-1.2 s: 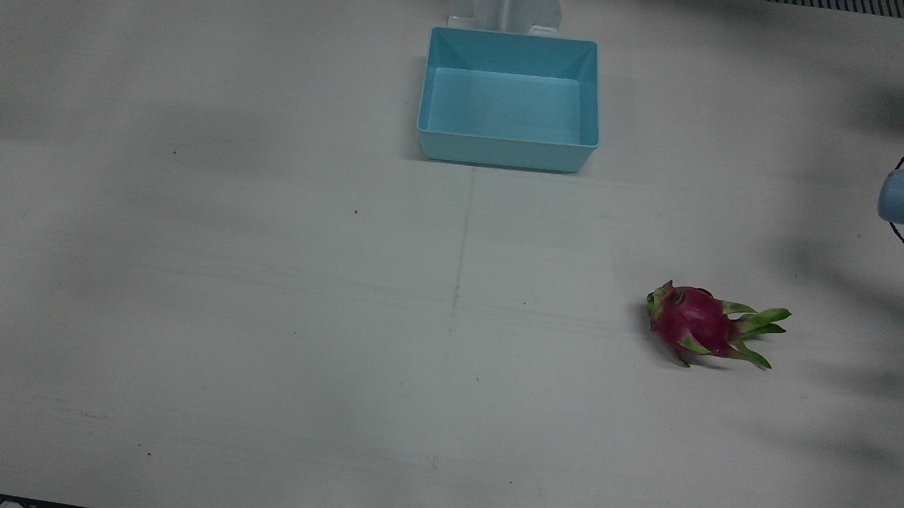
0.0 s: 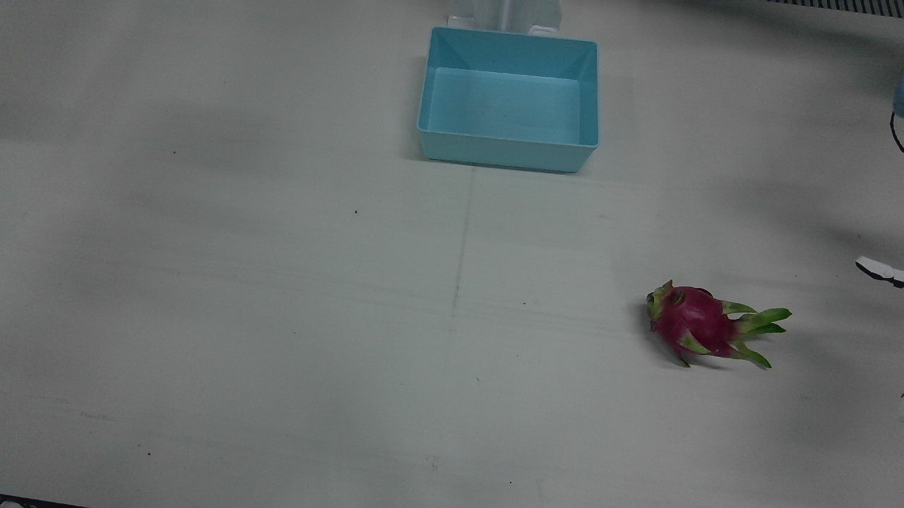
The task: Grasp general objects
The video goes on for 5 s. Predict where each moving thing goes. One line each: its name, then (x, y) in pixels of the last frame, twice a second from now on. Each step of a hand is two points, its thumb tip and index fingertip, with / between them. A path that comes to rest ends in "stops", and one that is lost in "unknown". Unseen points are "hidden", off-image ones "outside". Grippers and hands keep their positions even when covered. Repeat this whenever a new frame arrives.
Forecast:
pink dragon fruit: (702, 323) (702, 323) (702, 323) (702, 323) (701, 323) (699, 323) (699, 321) (701, 311) (686, 290) (664, 252) (605, 143)
white robot hand: (857, 262)/(903, 395) (828, 267)/(849, 387) (794, 272)/(793, 381) (737, 277)/(734, 379) (704, 280)/(701, 376) (686, 280)/(685, 373) (671, 280)/(675, 367) (668, 271)/(682, 348) (663, 251)/(664, 325) (647, 214)/(635, 282) (589, 103)/(563, 160)

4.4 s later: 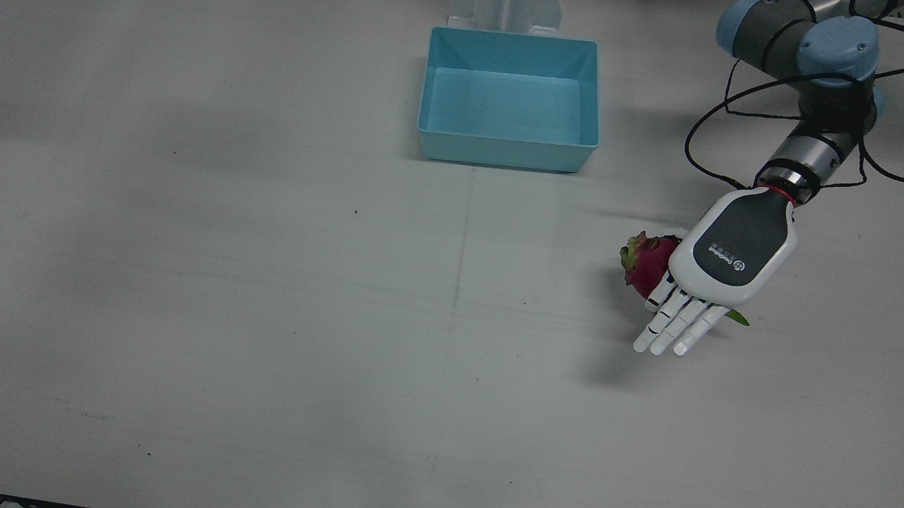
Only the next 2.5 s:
pink dragon fruit: (675, 274) (617, 164) (573, 86) (549, 65) (524, 85) (499, 106)
white robot hand: (658, 236)/(650, 306) (601, 125)/(577, 184) (556, 45)/(524, 97) (535, 20)/(501, 76) (536, 38)/(490, 116) (537, 56)/(479, 156)

